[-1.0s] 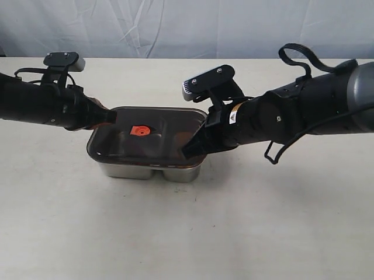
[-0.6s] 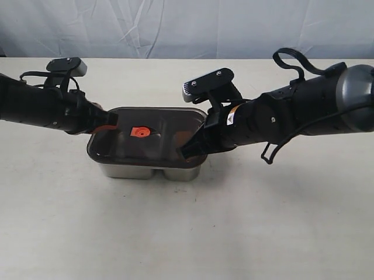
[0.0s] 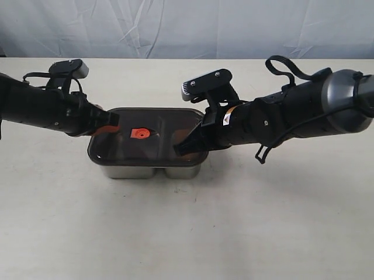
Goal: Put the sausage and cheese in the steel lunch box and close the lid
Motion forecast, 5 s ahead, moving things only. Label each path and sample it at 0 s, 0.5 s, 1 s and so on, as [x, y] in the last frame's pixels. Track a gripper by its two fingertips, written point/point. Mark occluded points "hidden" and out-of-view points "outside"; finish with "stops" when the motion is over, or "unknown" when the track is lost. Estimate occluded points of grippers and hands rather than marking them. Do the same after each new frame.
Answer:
robot's left gripper: [117, 129]/[118, 129] [114, 134]/[115, 134] [99, 81]/[99, 81] outside outside outside outside outside outside outside outside
robot's right gripper: [199, 143]/[199, 143] [198, 141]/[198, 141] [215, 105]/[215, 105] [280, 132]/[280, 132] [317, 102]/[317, 102] outside outside outside stops

